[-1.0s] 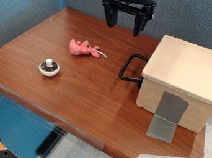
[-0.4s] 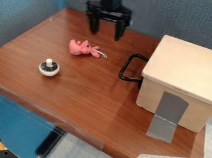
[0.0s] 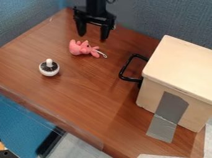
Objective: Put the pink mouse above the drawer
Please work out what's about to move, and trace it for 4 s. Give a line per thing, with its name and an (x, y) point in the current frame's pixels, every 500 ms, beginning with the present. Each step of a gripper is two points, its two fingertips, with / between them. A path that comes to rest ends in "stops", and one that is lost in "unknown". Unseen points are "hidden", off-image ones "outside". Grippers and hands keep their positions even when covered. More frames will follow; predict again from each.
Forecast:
pink plush mouse: (83, 49) (83, 49) (82, 48) (82, 49) (90, 51) (121, 40) (157, 37) (174, 45) (190, 54)
black robot gripper: (81, 36)/(103, 41) (77, 40)/(97, 46) (73, 44)/(93, 49) (74, 47)/(90, 52) (87, 50)/(95, 51) (120, 39)/(125, 40) (156, 35)/(162, 36) (172, 44)/(180, 46) (187, 53)/(198, 55)

